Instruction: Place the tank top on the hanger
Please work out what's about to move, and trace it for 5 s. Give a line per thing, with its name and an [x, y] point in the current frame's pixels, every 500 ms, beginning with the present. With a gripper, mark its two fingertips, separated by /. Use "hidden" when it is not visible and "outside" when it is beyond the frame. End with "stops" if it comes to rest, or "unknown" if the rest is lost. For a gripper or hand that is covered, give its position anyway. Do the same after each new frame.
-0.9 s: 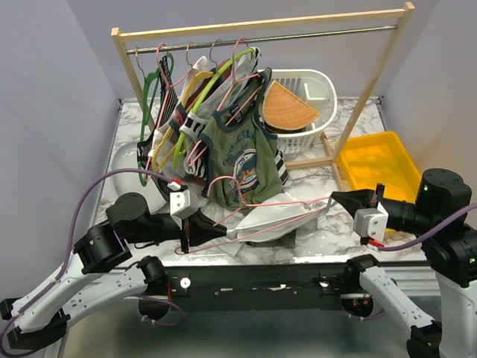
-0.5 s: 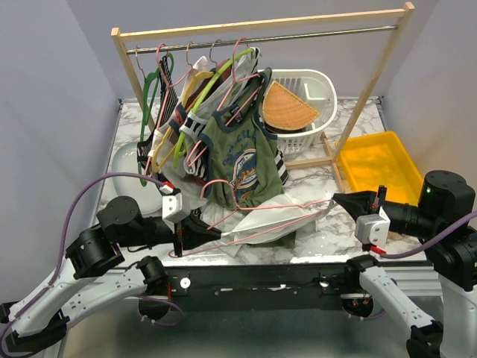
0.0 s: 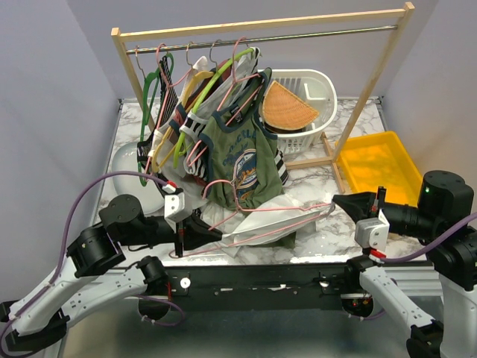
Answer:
pink wire hanger: [246, 219] [263, 215] [272, 213] [276, 210] [281, 207] [289, 194] [317, 140] [333, 77] [326, 70] [326, 55] [314, 70]
white tank top: [275, 221] [280, 228] [281, 229] [282, 228] [283, 227] [286, 221] [304, 187] [318, 142] [313, 133] [309, 120] [302, 132]
robot's left gripper: [223, 237]/[223, 237] [242, 230]/[242, 230] [246, 224]/[246, 224] [245, 222]/[245, 222] [249, 218]/[249, 218] [230, 194]/[238, 226] [222, 214]/[230, 243] [225, 218]/[234, 245] stops
robot's right gripper: [333, 197]/[333, 197] [318, 206]/[317, 199] [324, 209]/[332, 177] [320, 229]/[322, 203] [321, 224]/[321, 224] [336, 220]/[336, 220] [352, 186]/[352, 186] [360, 130]/[360, 130] [347, 123]/[347, 123] [348, 110]/[348, 110] [339, 123]/[339, 123]

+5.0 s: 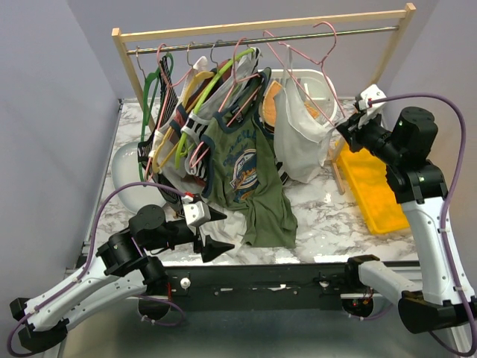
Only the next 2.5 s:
pink wire hanger: [313, 71] [311, 71] [287, 81] [293, 87] stops
white tank top: [301, 133] [298, 134] [291, 140] stops
robot's left gripper: [227, 217]/[235, 245] [227, 217]/[235, 245] [227, 217]/[235, 245] [224, 212]/[235, 237] [189, 191]/[206, 215] [177, 197]/[195, 219]
robot's right gripper: [338, 123]/[338, 123] [334, 119]/[334, 119] [310, 128]/[312, 126] [347, 146]/[379, 126] [387, 165]/[428, 165] [385, 171]/[426, 169]

